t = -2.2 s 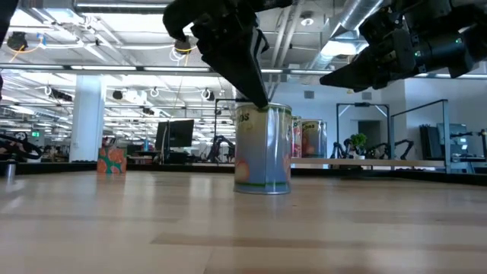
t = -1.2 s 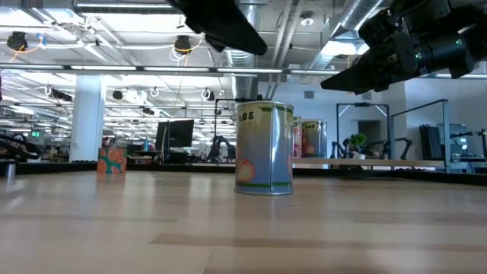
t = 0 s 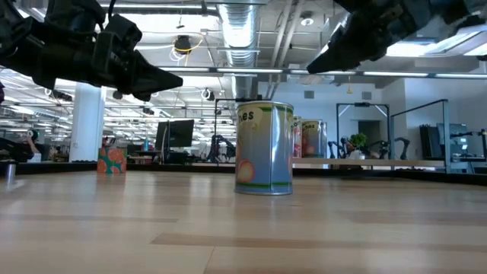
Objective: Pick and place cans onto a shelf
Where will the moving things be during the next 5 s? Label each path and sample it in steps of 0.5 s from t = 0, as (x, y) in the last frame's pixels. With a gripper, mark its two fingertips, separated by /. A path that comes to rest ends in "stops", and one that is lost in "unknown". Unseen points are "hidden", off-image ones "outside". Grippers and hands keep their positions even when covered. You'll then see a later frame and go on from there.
peaches can: (264, 148) (265, 148) (273, 149) (304, 150) (336, 151) (349, 149) (334, 130) (330, 136) (324, 137) stops
robot's left gripper: (182, 82)/(182, 82) (183, 88)/(183, 88) (182, 90)/(182, 90) (183, 90)/(183, 90) (182, 92)/(182, 92) (182, 92)/(182, 92) (182, 93)/(182, 93) (182, 92)/(182, 92) (182, 92)/(182, 92) (182, 92)/(182, 92) (181, 97)/(181, 97)
robot's right gripper: (314, 66)/(309, 70) (301, 93)/(288, 92) (292, 118)/(281, 114) (294, 104)/(293, 104) (355, 107)/(355, 107) (344, 128)/(343, 128) (329, 101)/(329, 101) (323, 118)/(323, 118) (319, 118)/(319, 118) (315, 118)/(317, 116) (309, 84)/(310, 84)

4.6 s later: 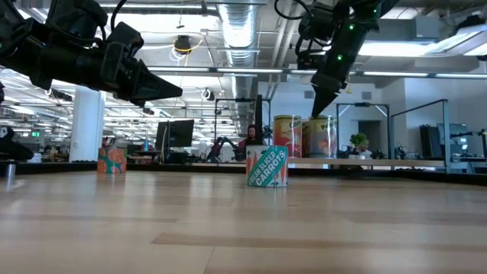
sliced carrots can: (267, 166) (267, 166) (267, 166) (267, 166) (271, 158) (282, 138) (374, 130) (357, 130) (349, 146) stops
robot's left gripper: (182, 93)/(182, 93) (181, 97)/(181, 97) (181, 96)/(181, 96) (180, 93)/(180, 93) (179, 99)/(179, 99) stops
robot's right gripper: (312, 116)/(314, 115) (307, 76)/(308, 77) (307, 74)/(307, 74) (277, 97)/(274, 101) (270, 153)/(268, 150) (285, 120)/(285, 120) (365, 118)/(365, 118) (344, 119)/(344, 119) (339, 138)/(340, 138) (339, 140)/(342, 139) (343, 116)/(348, 114)

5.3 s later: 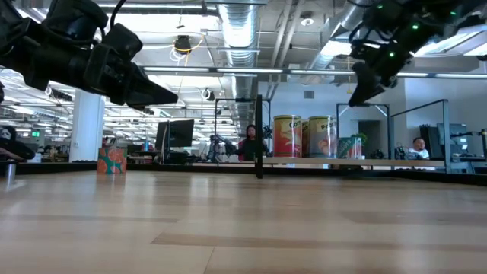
robot's left gripper: (177, 99)/(177, 99) (179, 71)/(179, 71) (134, 23)/(134, 23) outside outside outside outside outside outside outside outside
robot's right gripper: (348, 105)/(349, 105) (333, 98)/(333, 98) (334, 91)/(334, 92) (339, 49)/(338, 49) (327, 51)/(327, 51) (321, 58)/(321, 58) (320, 60)/(319, 60) (320, 61)/(320, 62) (321, 65)/(320, 66) stops

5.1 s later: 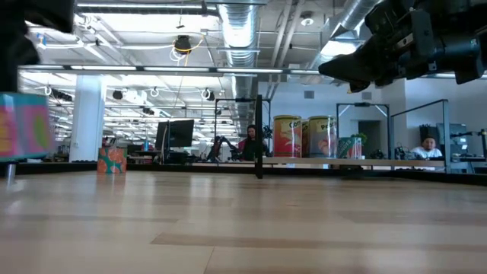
pink and teal can: (17, 126) (97, 138) (178, 149) (248, 158) (279, 156) (286, 166) (286, 166) (286, 166) (286, 166) (282, 164) (274, 160)
robot's left gripper: (8, 109)/(8, 109) (171, 127)/(171, 127) (209, 146)/(209, 146) (236, 149)/(236, 149) (267, 148)/(268, 148) (272, 145)/(274, 144) (283, 107)/(283, 107) (227, 86)/(227, 86) (207, 95)/(207, 95) stops
robot's right gripper: (321, 68)/(320, 69) (321, 68)/(320, 69) (321, 71)/(321, 71) (321, 72)/(321, 72) (321, 72)/(321, 72) (321, 72)/(321, 73) (322, 77)/(321, 78) (306, 112)/(306, 112) (285, 135)/(286, 134) (283, 156)/(283, 153) (263, 139)/(266, 140)

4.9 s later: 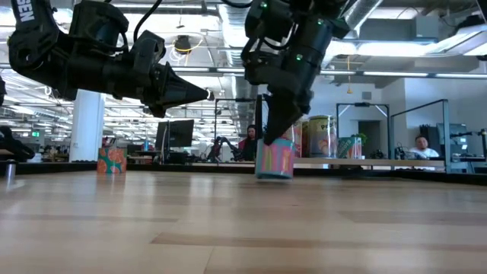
pink and teal can: (275, 159) (270, 163) (269, 165) (269, 165) (272, 165) (308, 146) (331, 142) (349, 144) (359, 145) stops
robot's right gripper: (267, 142)/(269, 143) (273, 144)/(272, 142) (275, 143)/(271, 141) (275, 142)/(268, 139) (275, 156)/(273, 156) (300, 117)/(300, 117) (364, 118)/(364, 118) (351, 128)/(351, 128) (351, 137)/(351, 137) (349, 136)/(350, 135) (354, 112)/(356, 110)

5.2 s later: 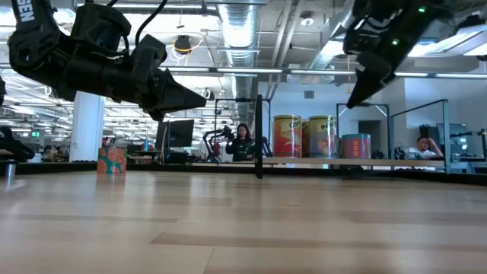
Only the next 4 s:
orange and green can: (112, 161) (112, 161) (112, 161) (112, 161) (114, 159) (126, 149) (160, 130) (208, 137) (253, 157)
robot's left gripper: (206, 103)/(206, 103) (193, 115)/(193, 115) (125, 138)/(125, 139) (121, 140)/(125, 143) (118, 154)/(120, 157) (126, 144)/(126, 144) (155, 120)/(155, 120) (204, 114)/(204, 114) (257, 145)/(257, 145)
robot's right gripper: (347, 107)/(347, 107) (325, 77)/(325, 77) (326, 80)/(326, 81) (324, 82)/(324, 83) (322, 85)/(322, 85) (322, 87)/(322, 87) (322, 87)/(322, 87) (325, 84)/(325, 84) (326, 85)/(326, 85)

